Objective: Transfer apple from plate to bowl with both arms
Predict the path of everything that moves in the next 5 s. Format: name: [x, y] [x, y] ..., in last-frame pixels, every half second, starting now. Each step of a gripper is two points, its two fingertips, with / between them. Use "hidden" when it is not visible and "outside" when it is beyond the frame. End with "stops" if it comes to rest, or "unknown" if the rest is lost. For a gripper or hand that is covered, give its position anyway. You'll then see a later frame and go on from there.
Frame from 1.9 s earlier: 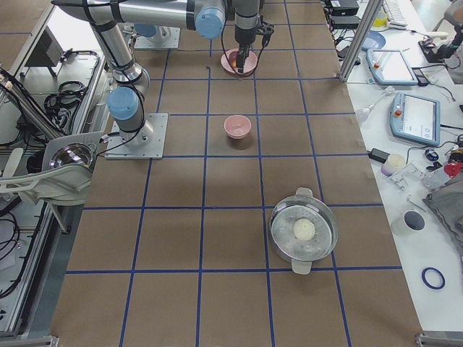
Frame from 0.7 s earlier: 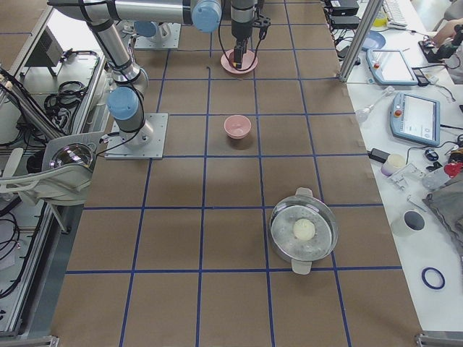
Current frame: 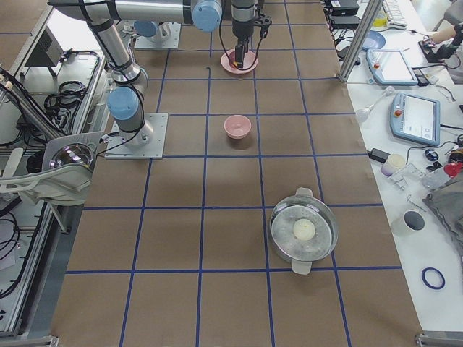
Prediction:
red-yellow apple: [236, 63] [236, 63] [236, 63] [236, 63] [236, 63] [236, 63] [236, 63] [236, 63] [236, 63] [238, 60] [242, 55]
pink bowl: [237, 127] [237, 127] [237, 127] [237, 127] [237, 127] [237, 127] [237, 127] [237, 127] [237, 127] [238, 122] [240, 111]
robot's left gripper: outside outside outside outside outside outside [245, 9]/[247, 18] [239, 38]/[242, 48] [232, 50]/[234, 61] [233, 53]/[234, 64] [237, 52]/[238, 60]
robot's right gripper: [245, 53]/[241, 67] [245, 53]/[241, 67] [245, 53]/[240, 67] [244, 53]/[239, 67] [244, 54]/[239, 68] [245, 62]/[243, 76] [247, 95]/[248, 111] [242, 118]/[244, 134] [239, 125]/[240, 142] [237, 133]/[238, 141] [240, 134]/[240, 135]

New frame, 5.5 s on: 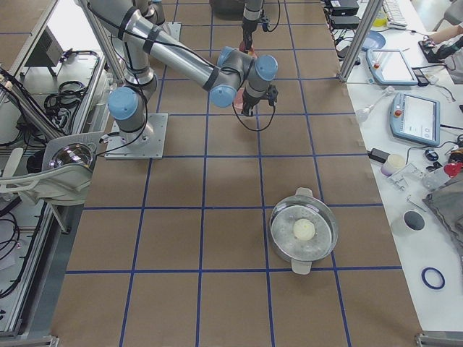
red-yellow apple: [247, 49] hidden hidden hidden hidden hidden [234, 85] stops
pink bowl: [242, 100] [238, 93] [234, 87] stops
robot's left gripper: [244, 45]/[246, 53] [245, 44]/[247, 52] [245, 45]/[248, 53] [244, 47]/[248, 55] [240, 51]/[245, 58] [233, 64]/[240, 71] [231, 75]/[237, 83] [229, 78]/[235, 86] [240, 63]/[245, 73] [253, 21]/[254, 31] outside
robot's right gripper: [243, 112]/[243, 113] [239, 94]/[239, 95] [235, 95]/[235, 96] [234, 93]/[234, 95] [240, 88]/[242, 98] [250, 96]/[250, 111] [248, 93]/[248, 108] [251, 86]/[250, 101] [256, 76]/[256, 91] [258, 61]/[259, 76] [254, 53]/[253, 68]

